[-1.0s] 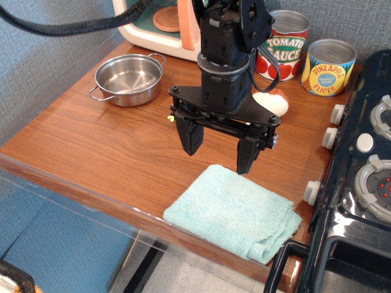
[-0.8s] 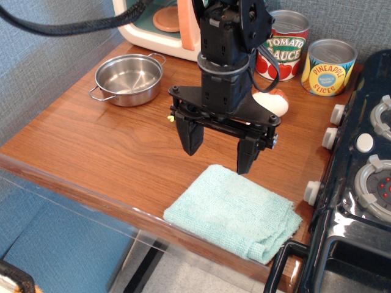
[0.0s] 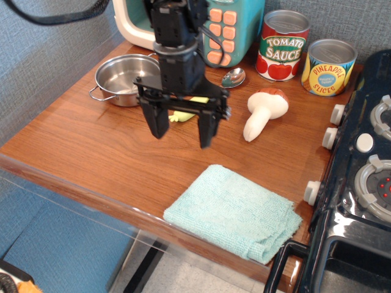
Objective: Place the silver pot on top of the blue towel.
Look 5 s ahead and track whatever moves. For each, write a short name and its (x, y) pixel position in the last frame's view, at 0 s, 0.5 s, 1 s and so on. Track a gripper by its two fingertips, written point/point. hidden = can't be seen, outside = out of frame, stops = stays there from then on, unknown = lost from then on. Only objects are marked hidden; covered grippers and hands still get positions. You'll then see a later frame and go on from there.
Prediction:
silver pot: (128, 80) (128, 80) (128, 80) (125, 81) (121, 81) (116, 74) (154, 124) (224, 177) (230, 194) (234, 197) (234, 197)
black robot gripper: (159, 137)/(205, 147) (149, 104)/(188, 113) (139, 74)/(175, 82) (142, 84)/(165, 90) (145, 95)/(155, 99) (148, 89)/(157, 92) (190, 143)/(198, 148) (255, 208)/(266, 214) (257, 219)/(272, 226) (232, 202)/(275, 225) (226, 165)/(286, 187)

